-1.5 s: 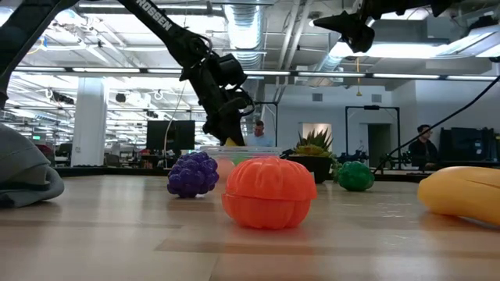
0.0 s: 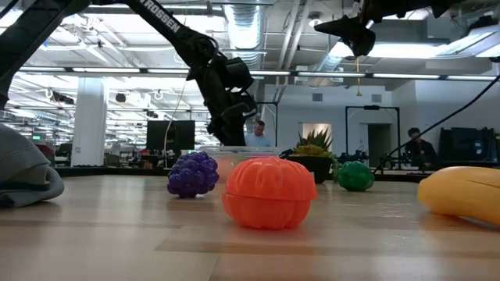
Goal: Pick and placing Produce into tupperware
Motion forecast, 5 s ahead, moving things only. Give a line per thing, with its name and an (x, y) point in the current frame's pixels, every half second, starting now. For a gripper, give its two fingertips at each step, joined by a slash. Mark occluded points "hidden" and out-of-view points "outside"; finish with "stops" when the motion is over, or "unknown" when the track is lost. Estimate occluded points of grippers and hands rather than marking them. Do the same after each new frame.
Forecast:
robot's left gripper: (237, 152)/(244, 151) (242, 152)/(249, 145) (245, 148)/(251, 136) (244, 130)/(250, 120) (240, 128)/(246, 118) (235, 91)/(236, 76) (217, 43)/(215, 26) (188, 38)/(186, 21) (168, 43)/(169, 26) (165, 42)/(167, 24) (164, 45)/(167, 28)
robot's right gripper: outside/(316, 29) outside/(316, 28) outside/(317, 26) outside/(317, 26) outside/(317, 24) outside/(327, 24) (361, 47)/(364, 67) (378, 87)/(376, 95) (386, 137)/(366, 132) (374, 160)/(356, 153) (364, 159)/(346, 151)

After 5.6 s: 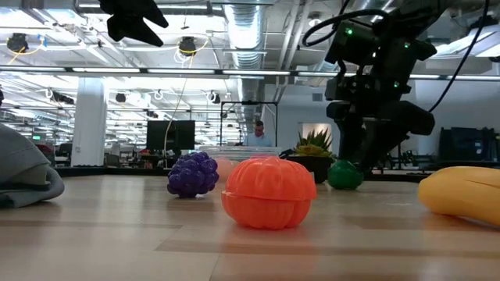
green toy pepper: (345, 175) (352, 176) (352, 176) (352, 176) (352, 176) (352, 176) (352, 176) (352, 176) (352, 176) (351, 165) (349, 148)
robot's right gripper: (362, 169)/(342, 162) (360, 169)/(341, 164) (356, 166)/(337, 162) (356, 165)/(338, 163) (354, 165)/(339, 164) (355, 165)/(339, 164) (359, 195)/(344, 191) (355, 190)/(344, 187) (352, 189)/(346, 188) (353, 187)/(349, 188) (341, 151)/(340, 158)

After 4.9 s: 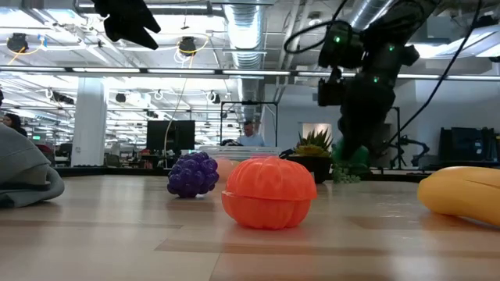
green toy pepper: (350, 155) (335, 111) (315, 75) (302, 53) (287, 44) (269, 66) (255, 97) (252, 101) (254, 104) (255, 105) (252, 112)
robot's left gripper: (158, 48)/(160, 33) (162, 44)/(164, 28) (163, 43)/(163, 26) (165, 41)/(166, 23) (169, 36)/(170, 18) (169, 36)/(170, 18) (169, 36)/(170, 18) (168, 37)/(169, 20) stops
robot's right gripper: (344, 158)/(342, 164) (327, 112)/(328, 125) (301, 66)/(305, 85) (287, 39)/(290, 61) (276, 24)/(279, 47) (252, 56)/(259, 75) (242, 91)/(253, 108) (237, 100)/(251, 113) (239, 100)/(252, 110) (242, 103)/(255, 113) (235, 114)/(247, 122)

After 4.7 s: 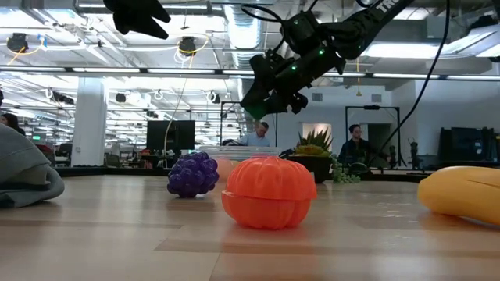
green toy pepper: (255, 105) (250, 116) (245, 127) (241, 133) (243, 144) (242, 145) (242, 152) (242, 160) stops
robot's left gripper: (169, 37)/(170, 22) (167, 39)/(169, 24) (163, 43)/(166, 28) (163, 43)/(166, 29) (163, 43)/(165, 29) (162, 44)/(165, 30) (162, 44)/(165, 30) (162, 44)/(165, 30) (162, 44)/(165, 31) (162, 44)/(165, 32) (165, 49)/(166, 35)
robot's right gripper: (243, 104)/(255, 113) (227, 118)/(239, 125) (227, 134)/(239, 140) (229, 136)/(240, 142) (232, 144)/(244, 149) (230, 143)/(241, 148) (230, 143)/(240, 148) (227, 139)/(240, 146) (225, 133)/(239, 145) (236, 94)/(245, 107) (248, 42)/(254, 63)

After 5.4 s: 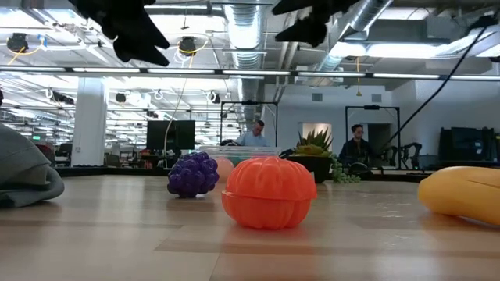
robot's left gripper: (170, 64)/(169, 48) (169, 66)/(169, 51) (171, 73)/(176, 56) (187, 84)/(188, 60) (173, 110)/(161, 96) (169, 138)/(182, 115) (173, 140)/(200, 114) (179, 134)/(205, 102) (181, 133)/(209, 104) (182, 120)/(216, 96) (175, 138)/(214, 131)
robot's right gripper: (274, 13)/(276, 40) outside/(314, 20) outside/(348, 7) outside/(381, 3) outside/(428, 1) outside/(433, 4) outside outside/(437, 0) outside outside outside

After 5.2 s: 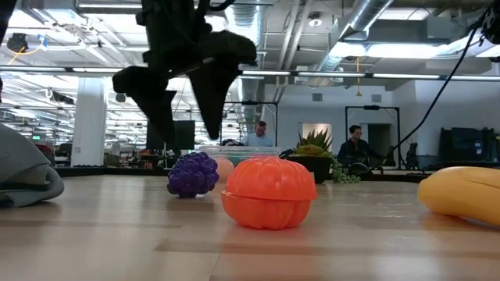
purple toy grapes: (193, 175) (187, 175) (162, 176) (162, 176) (162, 176) (162, 176) (162, 176) (162, 176) (163, 176) stops
robot's left gripper: (173, 144)/(212, 140) (177, 161)/(219, 159) (167, 192)/(209, 197) (169, 164)/(208, 169) (150, 162)/(193, 167) (138, 162)/(188, 167) (141, 165)/(192, 169) (143, 167)/(194, 172) (138, 179)/(190, 184) (149, 180)/(201, 183) (150, 198)/(205, 202)

